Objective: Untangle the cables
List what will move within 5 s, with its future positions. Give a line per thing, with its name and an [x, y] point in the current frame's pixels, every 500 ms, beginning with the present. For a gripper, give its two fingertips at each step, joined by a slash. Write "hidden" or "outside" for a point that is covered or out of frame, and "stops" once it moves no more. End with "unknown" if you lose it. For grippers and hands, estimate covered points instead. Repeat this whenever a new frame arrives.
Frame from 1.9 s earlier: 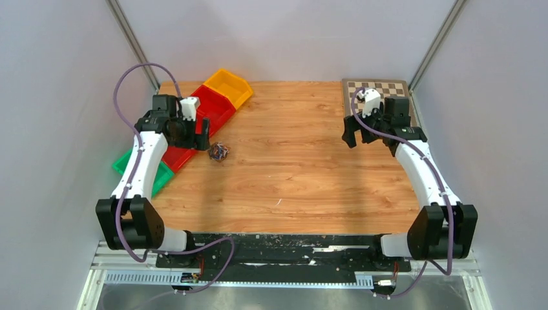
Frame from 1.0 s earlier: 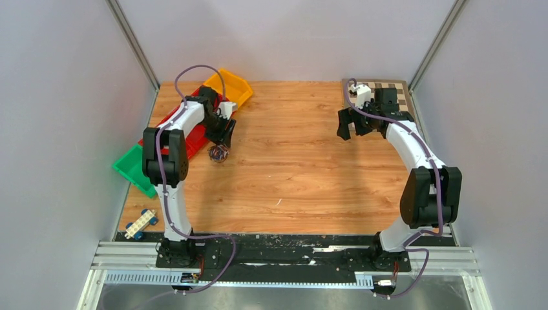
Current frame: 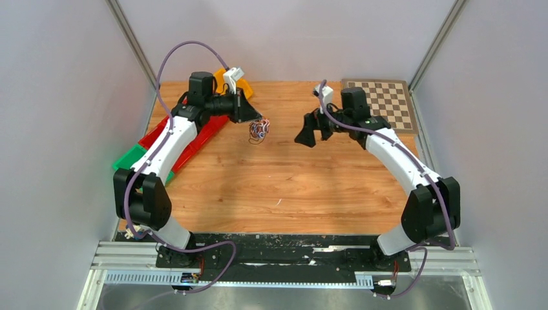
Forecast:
thin black cable: [258, 132] [274, 124] [290, 122] [308, 123] [290, 128] [285, 122] [249, 119] [231, 94] [215, 64] [225, 79] [228, 89]
white cable: [259, 128] [274, 119] [288, 117] [307, 120] [296, 125] [327, 119] [357, 129] [353, 143] [339, 139] [331, 138] [309, 137]
long orange cable: [259, 129] [275, 120] [289, 117] [308, 120] [296, 126] [327, 120] [357, 129] [352, 142] [338, 138] [330, 137] [309, 137]
short orange cable: [259, 129] [275, 120] [290, 118] [309, 121] [296, 127] [328, 121] [357, 129] [352, 142] [339, 138] [331, 137] [310, 138]
blue cable: [259, 129] [276, 121] [293, 120] [311, 122] [296, 128] [322, 123] [358, 130] [354, 145] [342, 142] [334, 140] [313, 140]
black and red cable tangle: [259, 131] [275, 122] [293, 121] [311, 122] [298, 128] [330, 123] [358, 130] [354, 144] [342, 140] [334, 139] [314, 139]
robot's left gripper: [262, 117]/[262, 117] [274, 111]/[274, 111] [261, 111]/[261, 111] [246, 115]/[256, 119] [280, 123]/[287, 130] [267, 126]/[267, 126] [237, 113]/[237, 113] [221, 99]/[221, 99] [209, 63]/[209, 63] [216, 76]/[230, 77] [239, 98]/[249, 111]
robot's right gripper: [295, 140]/[309, 128] [270, 122]/[273, 119] [298, 115]/[299, 114] [317, 118]/[318, 117] [294, 123]/[295, 122] [327, 115]/[329, 115] [366, 130]/[368, 130] [360, 142]/[362, 142] [346, 136]/[348, 136] [345, 136]/[346, 135] [311, 129]/[312, 128]

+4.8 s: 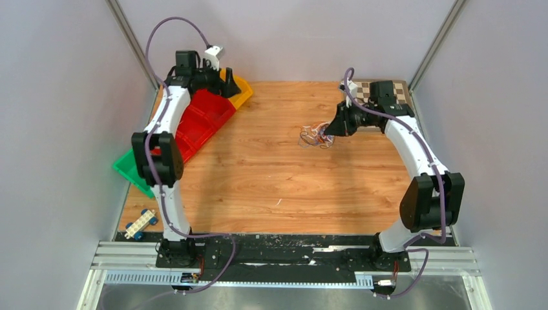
white cable: [315, 135] [297, 142] [282, 146] [282, 136] [260, 133] [239, 135] [269, 155] [282, 181] [283, 189] stops
long orange cable: [315, 134] [297, 142] [283, 148] [276, 134] [255, 130] [238, 134] [267, 151] [285, 180] [292, 186] stops
short orange cable: [316, 135] [298, 143] [284, 148] [287, 135] [265, 135] [243, 143] [272, 154] [290, 183] [297, 190] stops
blue cable: [319, 138] [300, 145] [286, 151] [317, 143] [338, 148] [342, 155] [329, 150] [325, 161] stops
black and red cable tangle: [319, 137] [303, 145] [290, 150] [320, 138] [349, 141] [362, 146] [346, 132] [352, 159] [351, 168] stops
robot's left gripper: [227, 83]/[242, 90] [271, 134]/[275, 152] [273, 143]/[273, 143] [246, 127]/[246, 127] [217, 114]/[217, 114] [228, 115]/[228, 115] [255, 136]/[255, 136] [274, 160]/[279, 175] [260, 158]/[265, 168] [266, 190]/[269, 199] [267, 188]/[270, 196]
robot's right gripper: [325, 132]/[326, 131] [289, 140]/[290, 139] [292, 143]/[293, 142] [338, 129]/[339, 128] [379, 139]/[380, 138] [371, 146]/[372, 146] [350, 124]/[350, 123] [360, 152]/[373, 148] [317, 168]/[324, 161] [292, 184]/[297, 179] [298, 180]/[299, 180]

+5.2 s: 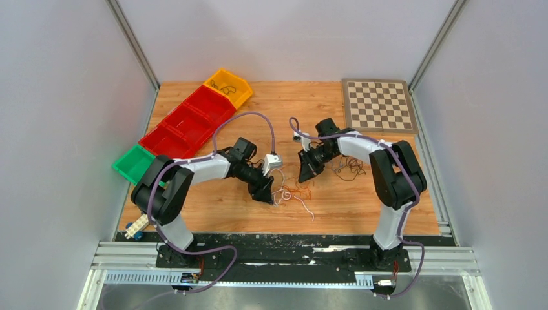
white cable: [285, 190] [280, 174] [264, 152] [264, 144] [255, 146] [243, 160] stops
long orange cable: [293, 187] [289, 174] [279, 141] [265, 116] [228, 101] [191, 90] [206, 61] [191, 57] [188, 61] [191, 64] [198, 69]
short orange cable: [297, 190] [291, 181] [294, 160] [282, 165] [280, 167] stops
blue cable: [326, 160] [326, 160] [341, 157] [345, 156] [345, 160] stops
robot's left gripper: [271, 194]/[273, 203] [261, 174]/[261, 174] [227, 114]/[227, 114] [209, 74]/[209, 74] [193, 44]/[193, 44] [187, 20]/[187, 20] outside outside outside outside [171, 12]/[171, 12]
robot's right gripper: [299, 181]/[299, 181] [328, 167]/[328, 167] [357, 167]/[358, 166] [357, 171]/[358, 171] [358, 175]/[365, 171] [352, 163]/[363, 157] [338, 157]/[349, 149] [337, 154]/[348, 148] stops

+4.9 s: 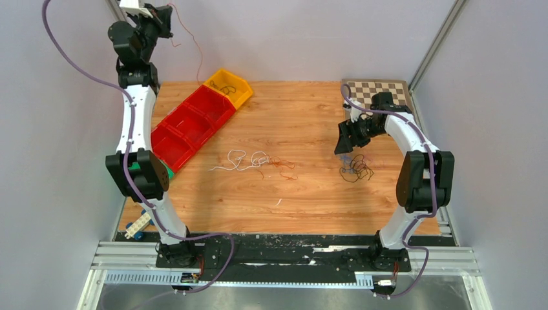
long orange cable: [198, 67] [200, 83] [184, 76] [194, 81] [205, 88] [209, 98] [211, 108] stops
short orange cable: [278, 169] [278, 169] [278, 169] [278, 169] [278, 169] [278, 169] [278, 169] [278, 169] [278, 169] [278, 169] [294, 165]
robot's left gripper: [169, 6]/[169, 6] [182, 44]/[182, 44] [156, 31]/[156, 31] [170, 44]/[170, 44] [194, 58]/[194, 58] [201, 90]/[201, 90] [202, 92]/[202, 92] [193, 92]/[209, 89] [229, 124]/[241, 134] [242, 150]/[249, 167] [243, 158]/[244, 163]
robot's right gripper: [335, 152]/[346, 146] [336, 152]/[347, 147] [336, 152]/[347, 147] [336, 153]/[346, 148] [335, 154]/[346, 149] [336, 154]/[346, 149] [335, 155]/[346, 150] [330, 149]/[341, 143] [297, 160]/[305, 153] [284, 167]/[291, 160] [302, 165]/[302, 165]

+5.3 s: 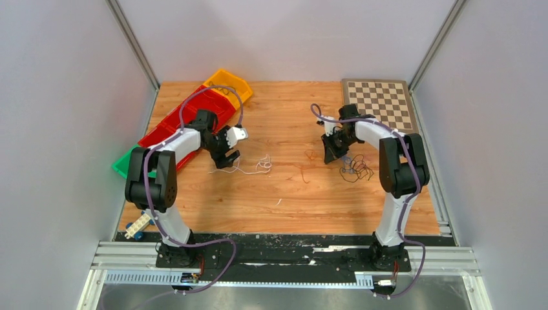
white cable: [246, 164] [250, 167] [253, 169] [255, 168] [228, 139] [198, 110] [186, 104] [187, 119] [190, 128] stops
short orange cable: [307, 163] [306, 163] [306, 163] [306, 163] [316, 163] [318, 161] [313, 159] [307, 158] [289, 155] [271, 156] [259, 149]
robot's left gripper: [228, 150]/[233, 166] [232, 151]/[241, 167] [251, 162]/[262, 172] [257, 161]/[266, 165] [233, 146]/[233, 146] [189, 93]/[189, 93] [189, 96]/[189, 96] [171, 102]/[186, 111] [220, 109]/[233, 125] [266, 133]/[273, 150] [272, 140]/[272, 140]
robot's right gripper: [324, 163]/[325, 162] [323, 164]/[324, 164] [323, 164]/[324, 164] [324, 163]/[325, 162] [338, 165]/[338, 165] [336, 165]/[336, 165] [330, 163]/[331, 163] [325, 158]/[325, 157] [298, 143]/[299, 143] [284, 144]/[285, 144] [281, 143]/[281, 142]

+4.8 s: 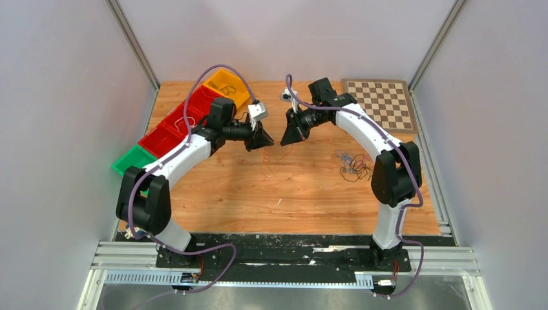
short orange cable: [268, 160] [239, 127] [211, 98] [206, 99] [209, 104] [213, 108] [216, 110] [216, 110] [217, 110] [211, 106] [211, 106]
robot's left gripper: [274, 142]/[274, 144] [250, 117]/[250, 117] [204, 74]/[204, 74] [202, 79]/[202, 79] [201, 92]/[203, 93] [190, 73]/[202, 83] [197, 100]/[212, 105] [212, 108]/[225, 115] [219, 116]/[220, 117] [209, 110]/[209, 110] [205, 106]/[208, 111]
robot's right gripper: [281, 144]/[281, 144] [284, 141]/[292, 132] [295, 135]/[307, 125] [298, 137]/[310, 128] [302, 139]/[315, 130] [320, 144]/[334, 135] [331, 153]/[346, 145] stops

